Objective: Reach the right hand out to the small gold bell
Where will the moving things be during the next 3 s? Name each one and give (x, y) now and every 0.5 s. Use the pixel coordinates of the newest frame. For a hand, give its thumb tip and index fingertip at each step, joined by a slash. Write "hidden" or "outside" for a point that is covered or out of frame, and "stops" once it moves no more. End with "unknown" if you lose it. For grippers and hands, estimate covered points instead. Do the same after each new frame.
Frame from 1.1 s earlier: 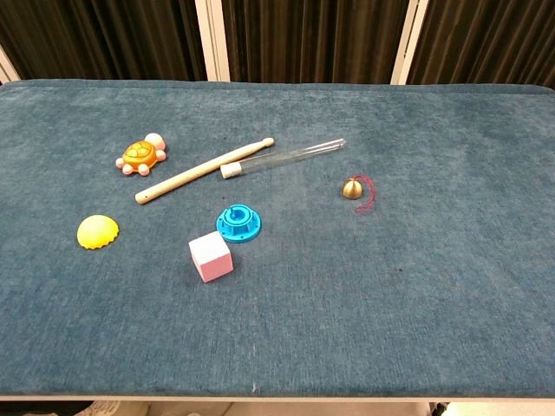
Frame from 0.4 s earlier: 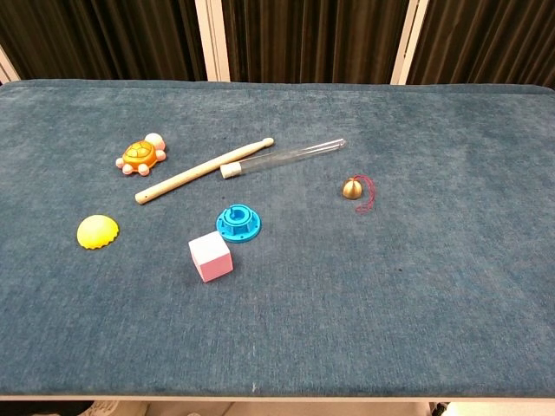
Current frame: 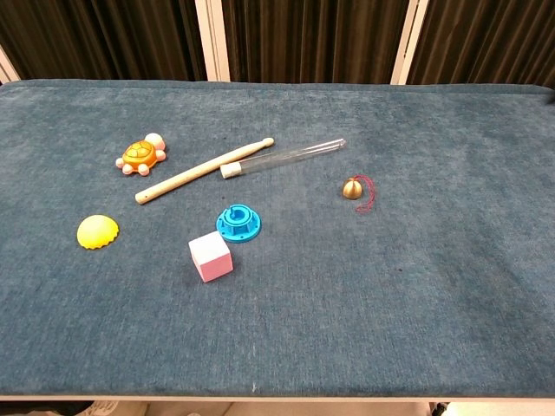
small gold bell with red string: (353, 189) (353, 189) (353, 189) (352, 189) (348, 182) (328, 143) (308, 100)
robot hand: outside (434, 173)/(411, 131) (369, 186)/(352, 152) (357, 201)/(348, 174) (348, 195)/(345, 172) (327, 157)/(325, 131) (306, 116)/(304, 85)

